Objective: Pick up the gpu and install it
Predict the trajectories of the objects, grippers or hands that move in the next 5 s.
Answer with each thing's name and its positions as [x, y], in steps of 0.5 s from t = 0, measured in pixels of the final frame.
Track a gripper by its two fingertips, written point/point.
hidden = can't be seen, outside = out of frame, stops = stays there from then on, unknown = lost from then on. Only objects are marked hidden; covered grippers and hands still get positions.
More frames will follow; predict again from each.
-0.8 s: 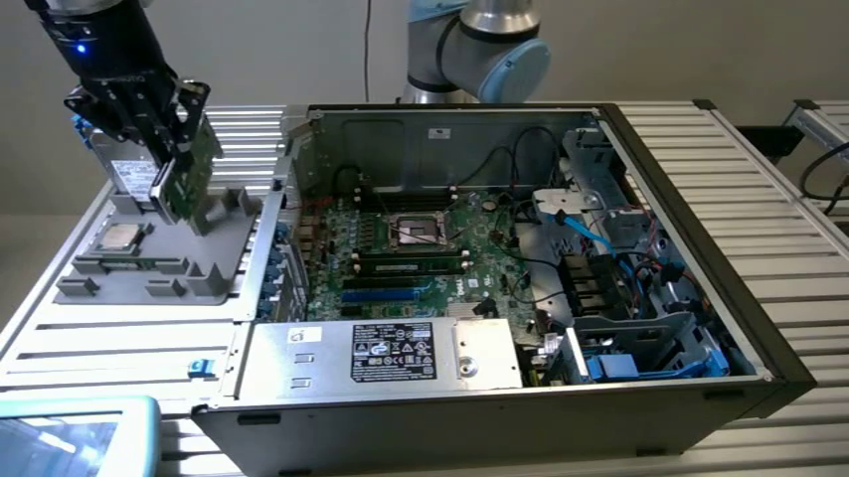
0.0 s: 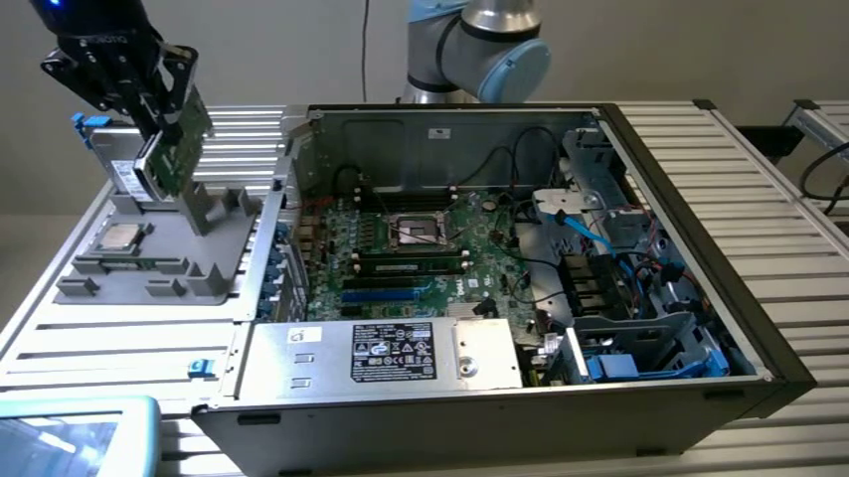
green graphics card: [172, 146] [166, 131] [159, 117] [153, 102] [146, 89] [140, 77] [137, 70] stops
gripper: [173, 138]/[156, 138] [168, 126]/[150, 126] [159, 108]/[141, 108] [151, 89]/[132, 90] [145, 76]/[125, 76] [140, 65]/[120, 65] [137, 59]/[117, 59] stops

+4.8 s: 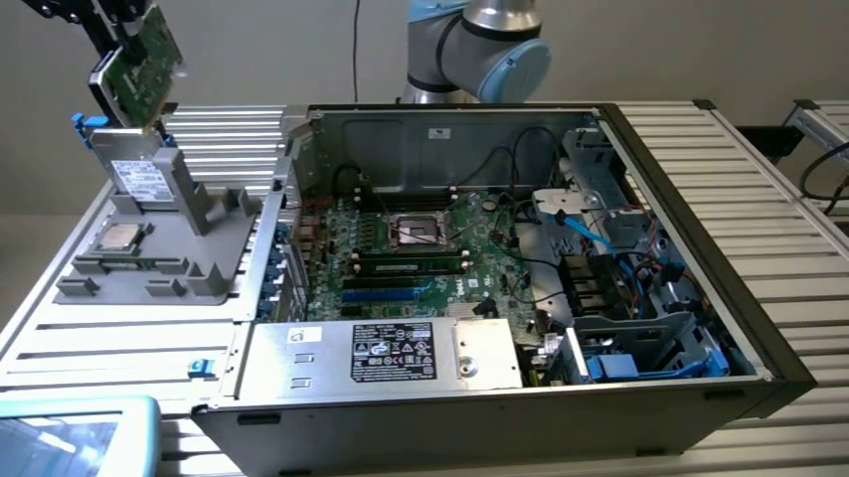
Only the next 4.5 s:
green graphics card: [135, 69] [133, 67] [130, 65] [126, 60] [121, 55] [118, 51] [115, 49] [112, 47] [109, 45] [106, 42]
gripper: [136, 58]/[116, 59] [135, 57]/[114, 58] [132, 52]/[111, 54] [129, 46]/[107, 49] [125, 40]/[103, 44] [123, 37]/[100, 41] [120, 35]/[98, 39] stops

